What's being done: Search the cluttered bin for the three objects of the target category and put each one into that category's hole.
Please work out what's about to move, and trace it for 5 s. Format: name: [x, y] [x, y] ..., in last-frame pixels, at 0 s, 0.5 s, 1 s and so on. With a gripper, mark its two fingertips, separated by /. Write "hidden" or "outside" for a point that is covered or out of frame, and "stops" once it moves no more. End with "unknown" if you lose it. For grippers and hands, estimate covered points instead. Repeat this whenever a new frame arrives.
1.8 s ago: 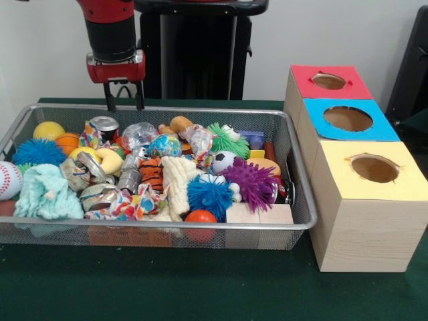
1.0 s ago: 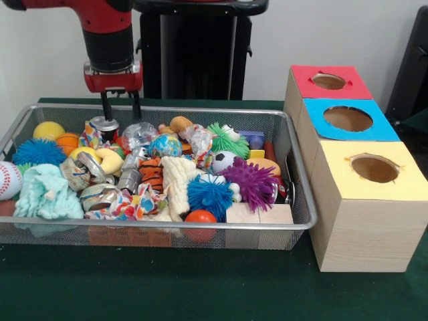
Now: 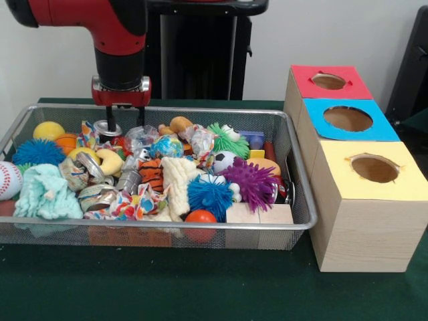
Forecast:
crushed clear plastic bottle: [141, 139] [145, 141] [145, 141] [147, 141] [154, 144] [163, 144] [165, 143] [167, 147] [167, 149] [167, 150] [164, 149]
globe ball: [167, 150] [172, 151] [174, 152] [175, 153] [180, 157] [185, 162] [184, 162] [186, 166] [187, 167] [187, 167] [183, 163]
gripper: [135, 132]/[114, 132] [137, 131]/[116, 131] [134, 126]/[112, 125] [134, 126]/[112, 124] [141, 127]/[119, 126] [161, 130]/[139, 130] [173, 136]/[151, 136] [175, 142]/[153, 142] [175, 145]/[153, 145] [175, 146]/[157, 146] [172, 145]/[159, 145]

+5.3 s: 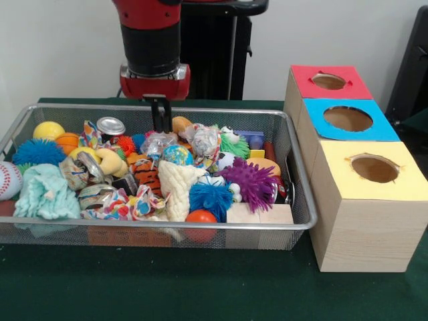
gripper: [161, 134]/[161, 134] [153, 117]/[153, 117] [166, 114]/[140, 112] [170, 122]/[144, 121] [175, 143]/[149, 143] [173, 151]/[149, 151] [144, 148]/[120, 146] [145, 143]/[122, 141] [164, 136]/[142, 135] [169, 143]/[147, 142] [169, 145]/[147, 144]

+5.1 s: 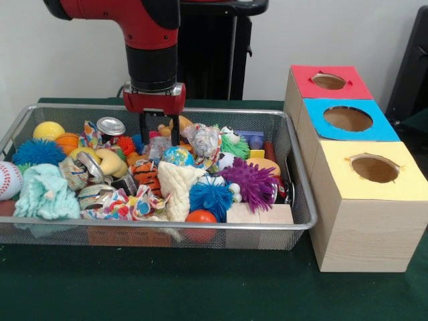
crushed clear plastic bottle: [160, 148] [160, 148] [159, 148] [159, 148] [158, 142] [153, 123] [146, 125] [142, 146] stops
gripper: [169, 145]/[148, 144] [169, 145]/[147, 144] [168, 146]/[147, 145] [167, 147]/[147, 146] [166, 144]/[146, 143] [152, 115]/[144, 114] [142, 90]/[139, 89] [153, 78]/[153, 78] [177, 82]/[156, 80] [171, 88]/[147, 86] [144, 102]/[122, 100]

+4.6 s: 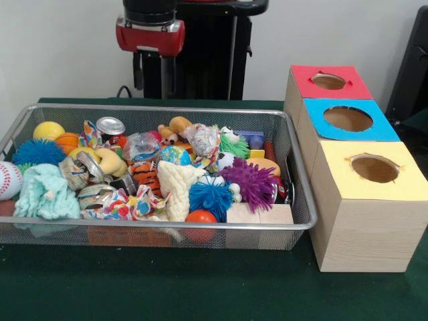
crushed clear plastic bottle: [142, 146] [142, 146] [142, 146] [142, 146] [142, 146] [142, 146] [141, 147] [140, 148] [140, 148] [140, 148] [133, 147]
gripper: [167, 90]/[144, 87] [141, 105]/[119, 102] [134, 117]/[112, 114] [140, 122]/[119, 120] [145, 125]/[124, 123] [148, 130]/[127, 128] [148, 132]/[126, 130] [147, 143]/[126, 141] [146, 143]/[127, 142] [146, 143]/[128, 141] [144, 138]/[127, 136]

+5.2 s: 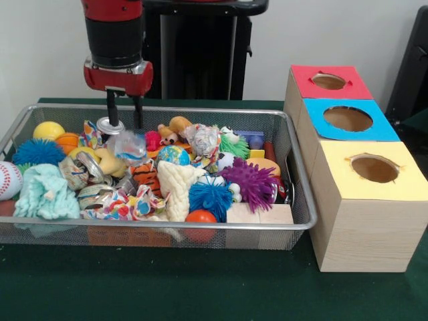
crushed clear plastic bottle: [127, 147] [136, 148] [136, 148] [136, 148] [137, 148] [139, 148] [140, 149] [141, 148] [143, 147] [144, 147] [146, 146]
gripper: [137, 131]/[120, 129] [111, 116]/[111, 116] [119, 109]/[114, 108] [139, 111]/[115, 108] [146, 131]/[124, 128] [147, 143]/[126, 140] [130, 143]/[130, 143] [129, 146]/[129, 146] [140, 148]/[119, 145] stops

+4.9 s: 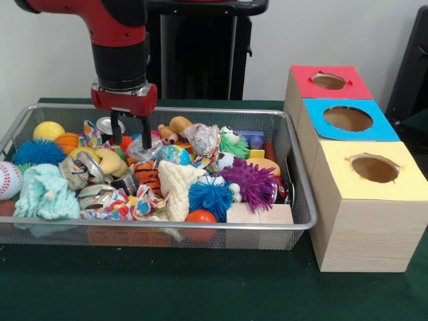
crushed clear plastic bottle: [144, 147] [151, 145] [155, 144] [150, 141] [144, 139] [143, 138] [143, 138] [138, 134] [138, 125] [147, 122] [154, 122]
gripper: [141, 147]/[119, 145] [152, 145]/[130, 142] [159, 144]/[137, 142] [148, 143]/[148, 143] [149, 142]/[149, 142] [161, 143]/[140, 141] [160, 143]/[139, 140] [145, 133]/[125, 130] [154, 118]/[134, 115] [176, 116]/[156, 114] [168, 117]/[168, 117]

